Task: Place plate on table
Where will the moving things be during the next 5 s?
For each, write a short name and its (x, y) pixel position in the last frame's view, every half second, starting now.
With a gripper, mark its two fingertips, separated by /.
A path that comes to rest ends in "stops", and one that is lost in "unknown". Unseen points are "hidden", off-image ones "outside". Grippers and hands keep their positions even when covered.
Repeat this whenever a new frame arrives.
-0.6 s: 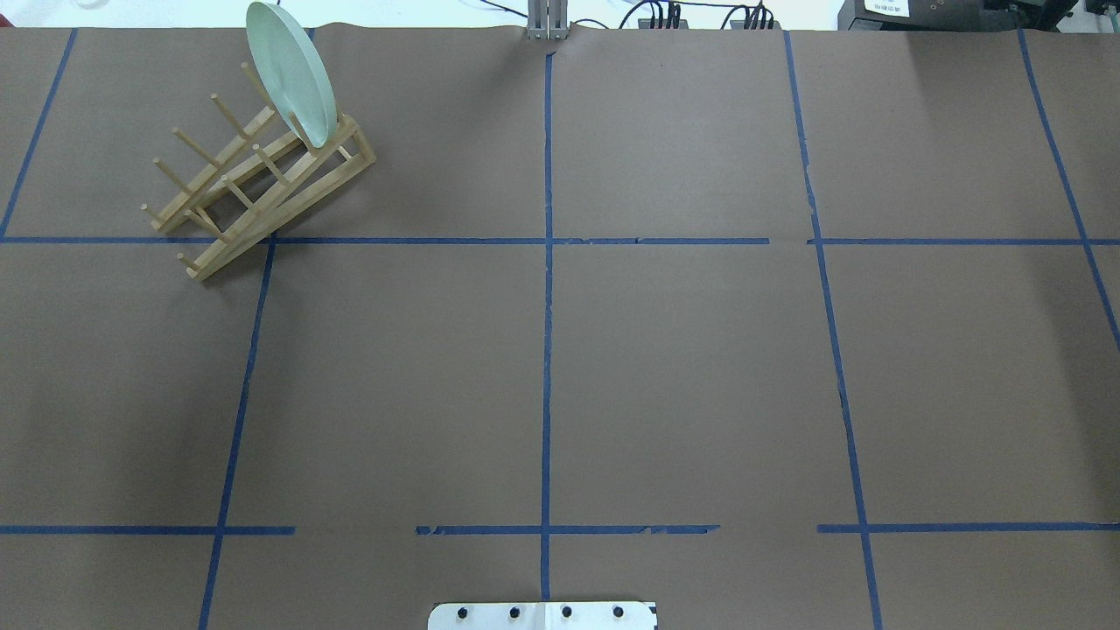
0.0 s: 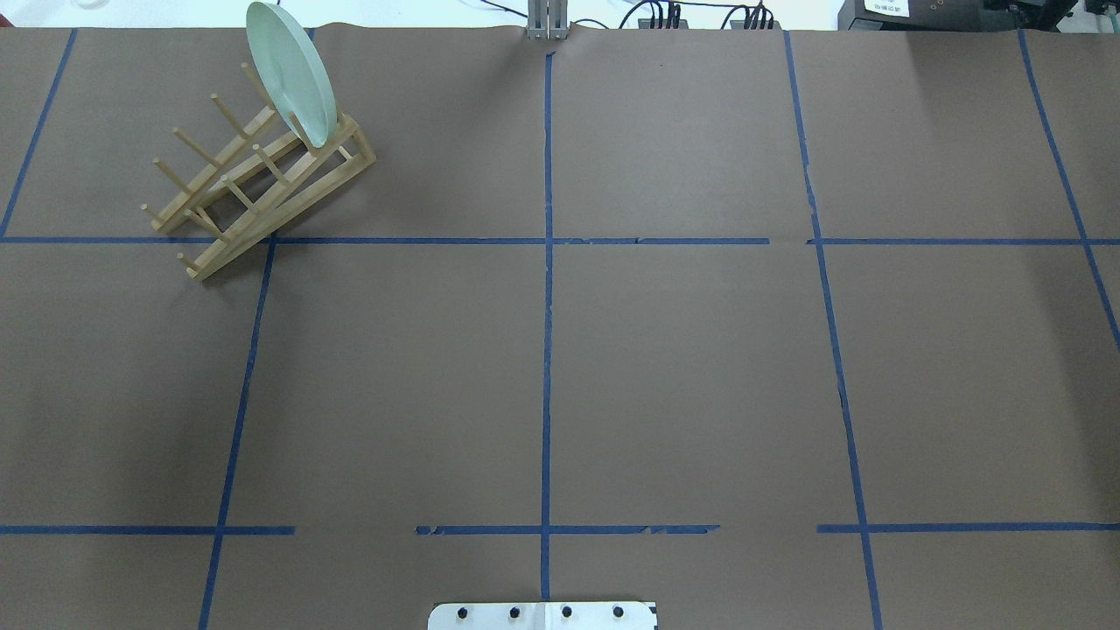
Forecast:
pale green plate: (291, 74) (291, 74) (291, 74) (291, 74) (291, 74) (291, 74) (291, 74) (291, 74) (291, 74) (288, 42) (308, 55)
black robot gripper: outside outside outside (3, 108)/(54, 58) (115, 77)/(148, 19) (189, 53)/(197, 0) (238, 42)/(242, 0) (272, 40)/(275, 0) (286, 29)/(292, 3) (285, 21)/(297, 9) outside

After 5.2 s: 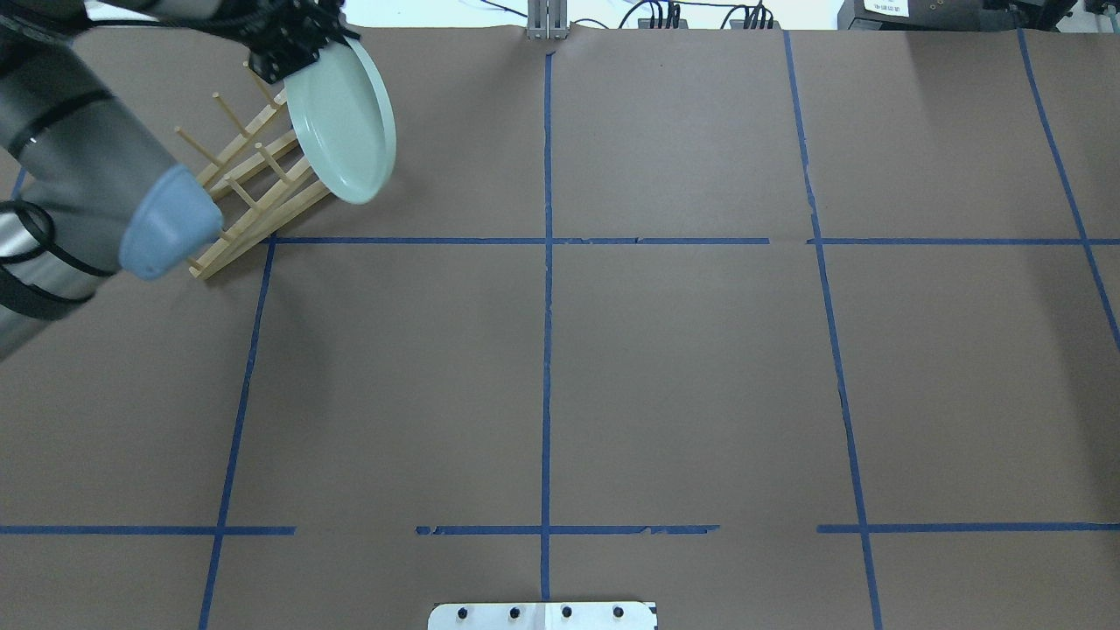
pale green plate: (339, 119) (384, 237) (390, 298) (391, 354) (392, 401) stops
black robot gripper: (339, 51)/(357, 38) (386, 183)/(397, 179) (397, 245)/(406, 241) (405, 300)/(412, 295) (411, 325)/(422, 319) (266, 158)/(285, 143) (45, 51)/(39, 25) outside outside outside outside

